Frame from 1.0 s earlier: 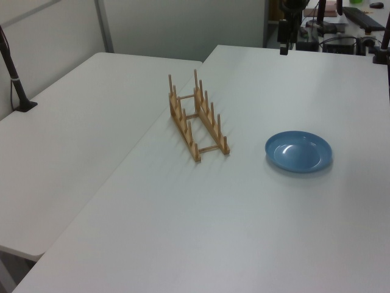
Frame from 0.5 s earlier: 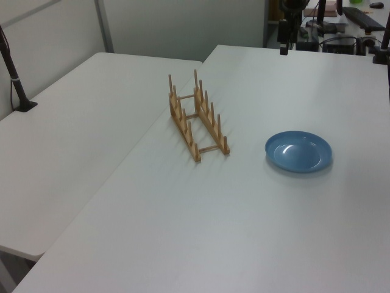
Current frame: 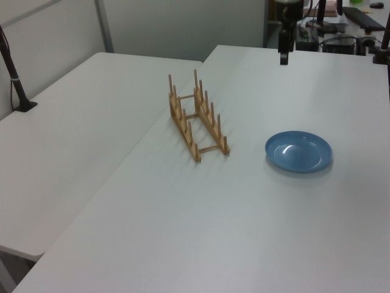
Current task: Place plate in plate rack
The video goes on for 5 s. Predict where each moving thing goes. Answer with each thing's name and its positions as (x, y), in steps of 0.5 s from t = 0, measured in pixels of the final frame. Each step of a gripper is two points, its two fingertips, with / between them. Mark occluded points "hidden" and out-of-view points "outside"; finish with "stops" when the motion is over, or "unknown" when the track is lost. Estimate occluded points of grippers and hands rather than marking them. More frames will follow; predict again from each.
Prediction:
blue plate: (299, 151) (299, 151) (299, 151) (298, 151) (289, 138) (256, 106) (221, 68) (204, 54) (197, 67) (196, 80) (201, 92)
gripper: (289, 54)/(284, 66) (275, 94)/(282, 106) (282, 131)/(287, 135) (282, 135)/(283, 136) (278, 117)/(279, 118) (254, 80)/(254, 81) (234, 41)/(233, 42) (224, 31)/(223, 32) (218, 43)/(217, 44) (216, 56)/(215, 57) (216, 63)/(214, 67)

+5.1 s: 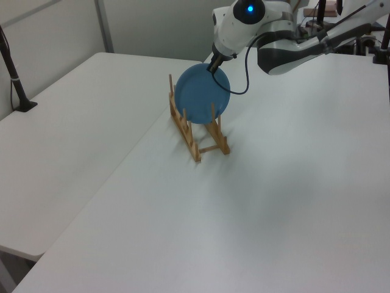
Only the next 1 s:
gripper: (217, 62)/(213, 68) (219, 49)/(203, 69) (228, 47)/(209, 60)

